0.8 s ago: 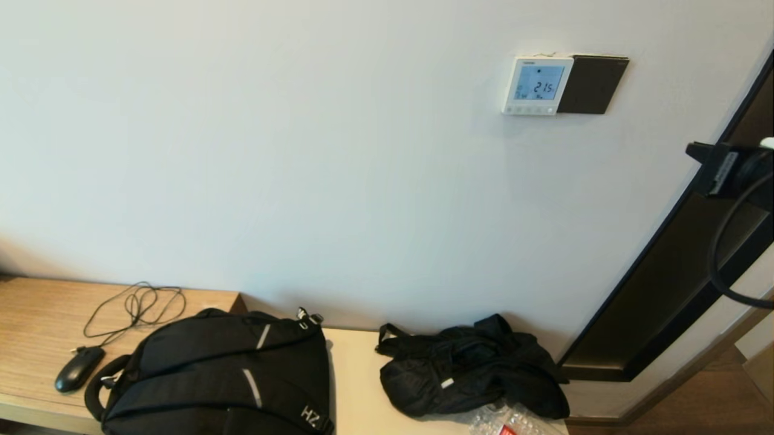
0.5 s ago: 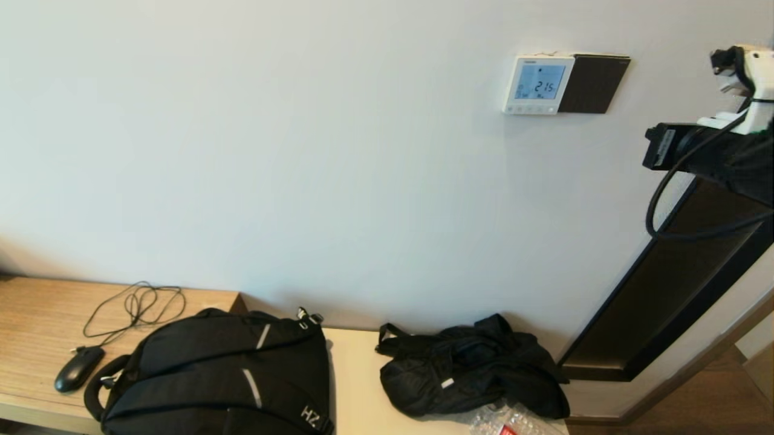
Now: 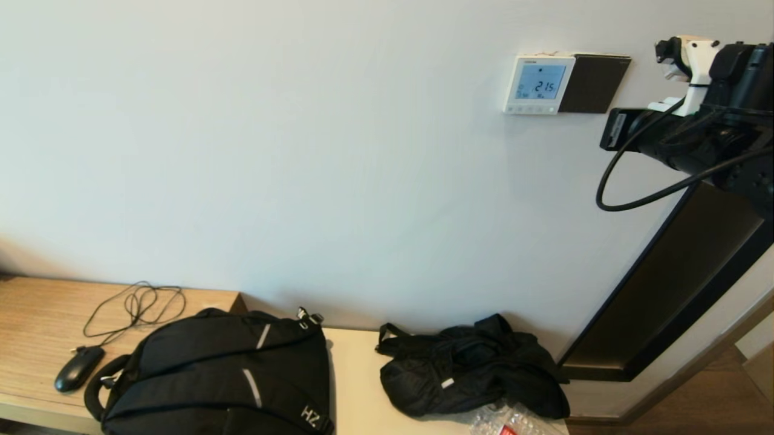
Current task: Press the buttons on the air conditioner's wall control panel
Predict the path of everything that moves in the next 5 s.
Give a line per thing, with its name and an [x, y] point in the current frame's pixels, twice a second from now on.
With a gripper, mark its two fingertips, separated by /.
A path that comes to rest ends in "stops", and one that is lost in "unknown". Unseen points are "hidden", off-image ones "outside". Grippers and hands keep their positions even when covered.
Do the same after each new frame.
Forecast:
robot's right gripper: [612, 112]/[615, 112] [579, 109]/[582, 109] [572, 104]/[574, 104] [566, 104]/[568, 104] [559, 107]/[561, 107] [556, 109]/[558, 109] [555, 107]/[557, 107] [563, 104]/[565, 104] [619, 103]/[621, 103] [711, 155]/[714, 155] [772, 240]/outside

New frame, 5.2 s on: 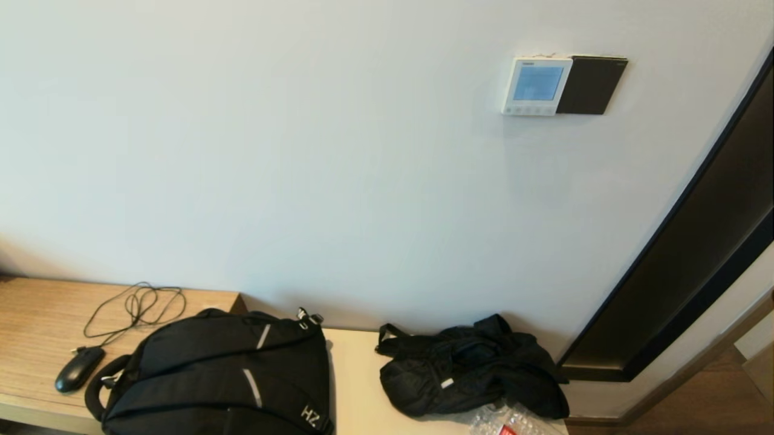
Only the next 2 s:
robot's right gripper: outside [773, 423]/outside outside outside outside

